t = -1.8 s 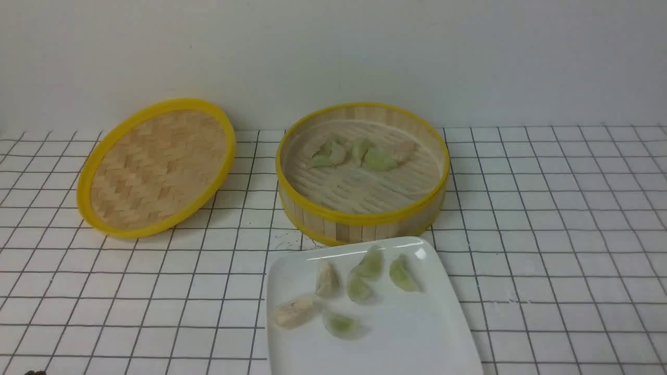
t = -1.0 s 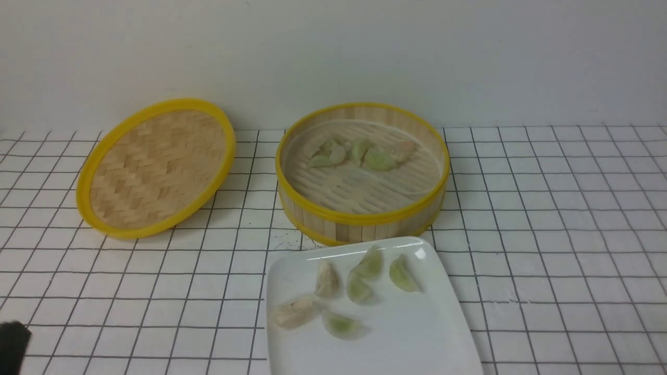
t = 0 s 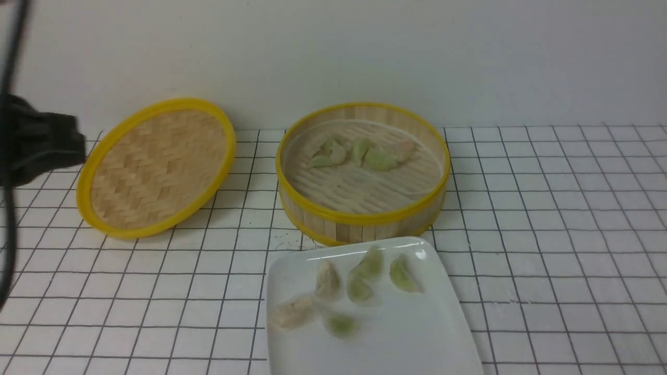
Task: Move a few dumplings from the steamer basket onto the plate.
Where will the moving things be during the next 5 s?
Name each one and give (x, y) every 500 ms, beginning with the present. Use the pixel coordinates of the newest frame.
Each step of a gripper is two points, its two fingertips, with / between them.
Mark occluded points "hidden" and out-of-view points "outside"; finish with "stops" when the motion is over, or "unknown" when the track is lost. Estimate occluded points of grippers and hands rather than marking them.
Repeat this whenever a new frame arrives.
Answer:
green dumpling: (322, 159) (322, 159) (322, 159) (322, 159) (321, 159) (320, 159) (320, 159) (322, 159) (331, 137) (335, 236) (334, 346)
robot's left gripper: (80, 148)/(80, 148) (263, 108)/(263, 108) (313, 124)/(316, 126) (311, 140)/(331, 154) (320, 143)/(327, 148) (321, 140)/(321, 140) (309, 148)/(327, 158) (317, 164)/(326, 169) (313, 151)/(322, 155) (277, 155)/(290, 158) (316, 344)/(330, 354)
robot's right gripper: outside (654, 319)/(654, 319) (663, 264)/(663, 264) (662, 265)/(663, 265) (661, 265)/(662, 265) (655, 264)/(655, 264) (648, 263)/(648, 263) (645, 262)/(646, 262) (644, 260)/(644, 260) (641, 222)/(641, 222) (629, 217)/(630, 217)

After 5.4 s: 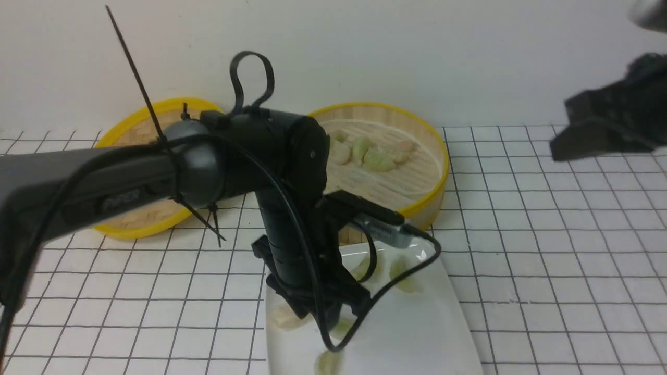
beige dumpling: (394, 154) (394, 154) (393, 155) (392, 155) (390, 156) (387, 143) (393, 186) (408, 310) (384, 354) stops
green dumpling: (379, 159) (379, 159) (378, 160) (376, 162) (374, 164) (362, 167) (354, 170) stops
robot's left gripper: (308, 312)/(328, 325) (214, 236)/(214, 236) (161, 279)/(161, 279) (154, 277)/(154, 277) (144, 271)/(144, 271) (144, 272)/(144, 272) (142, 274)/(142, 274) (148, 265)/(148, 265) (148, 264)/(148, 264) (142, 274)/(142, 274) (140, 278)/(140, 278)
robot's right gripper: (551, 149)/(551, 149) (414, 116)/(425, 114) (390, 144)/(412, 136) (381, 149)/(402, 138) (375, 157)/(395, 145) (366, 170)/(378, 166) (397, 128)/(411, 125) (394, 305)/(411, 298) (375, 209)/(411, 187) (385, 150)/(415, 133) (402, 157)/(412, 152)

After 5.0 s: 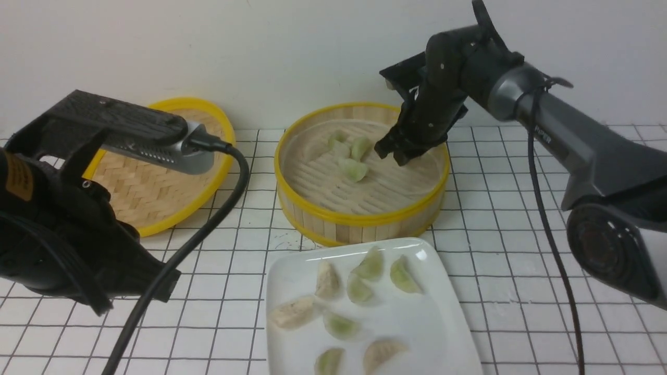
pink dumpling: (401, 157) (391, 224) (381, 292) (387, 297) (409, 318) stops
robot's left gripper: (140, 278)/(140, 278) (158, 290)/(158, 290) (173, 288)/(173, 288) (174, 289)/(174, 289) (201, 245)/(201, 245) (200, 215)/(200, 215) (87, 266)/(87, 266) (79, 303)/(79, 303) outside stops
robot's right gripper: (402, 157)/(412, 152) (403, 158)/(418, 155) (377, 285)/(403, 276) (444, 154)/(457, 150) outside outside outside outside outside stops

